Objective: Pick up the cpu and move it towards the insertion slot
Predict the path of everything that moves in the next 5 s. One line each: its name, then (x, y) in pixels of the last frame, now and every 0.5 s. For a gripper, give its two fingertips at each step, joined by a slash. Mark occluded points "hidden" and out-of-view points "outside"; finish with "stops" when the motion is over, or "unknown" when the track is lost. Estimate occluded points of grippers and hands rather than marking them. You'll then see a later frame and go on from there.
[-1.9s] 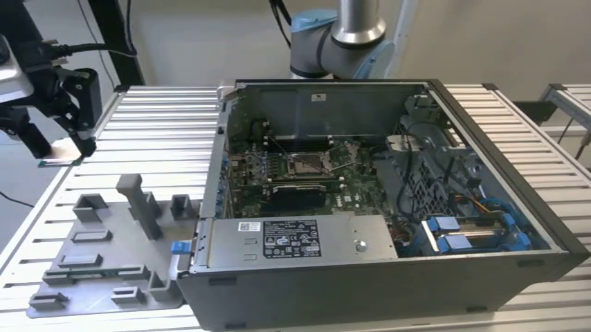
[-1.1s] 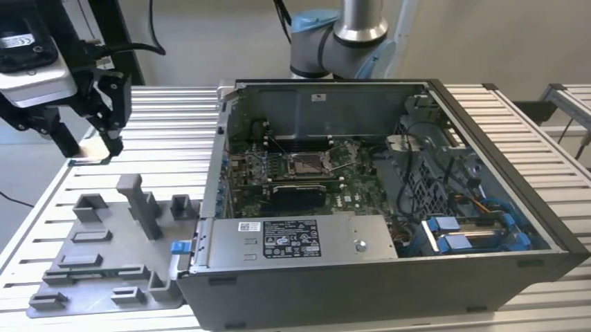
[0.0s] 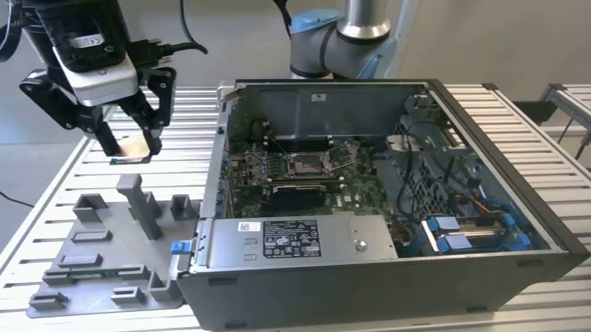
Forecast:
square CPU chip: (132, 149) (152, 149) (170, 148) (188, 148) (209, 147) (227, 146) (245, 146) (262, 145) (279, 144) (297, 144) (314, 143)
gripper: (141, 150)/(141, 150) (160, 149)/(160, 149) (179, 149)/(179, 149) (197, 148)/(197, 148) (216, 148)/(216, 148) (233, 147)/(233, 147) (250, 146)/(250, 146) (266, 146)/(266, 146) (283, 145)/(283, 145) (300, 145)/(300, 145) (317, 144)/(317, 144)

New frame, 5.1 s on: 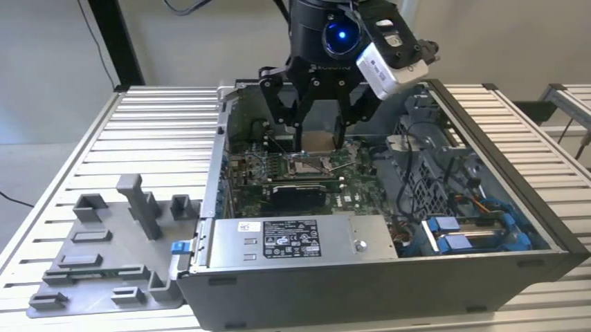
square CPU chip: (318, 143) (323, 143) (327, 142) (332, 142) (337, 142) (334, 136) (330, 129) (326, 121) (323, 113) (321, 105) (318, 97)
gripper: (320, 144)/(320, 144) (334, 144)/(334, 144) (340, 144)/(340, 144) (341, 144)/(341, 144) (341, 143)/(341, 143) (338, 139)/(338, 139) (333, 131)/(333, 131) (329, 124)/(329, 124) (326, 115)/(326, 115) (323, 107)/(323, 107) (320, 100)/(320, 100)

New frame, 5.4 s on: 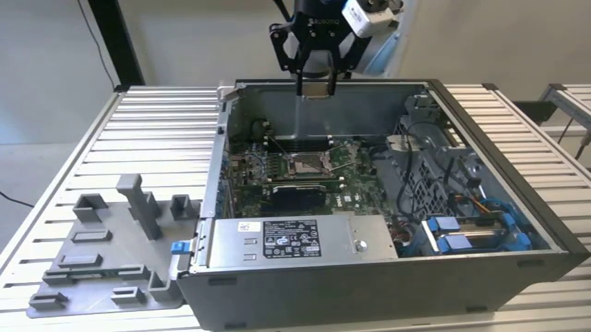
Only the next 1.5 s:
square CPU chip: (316, 90) (313, 84) (312, 79) (311, 76)
gripper: (318, 94)/(318, 94) (316, 87)/(316, 87) (314, 81)/(314, 81) (313, 78)/(313, 78)

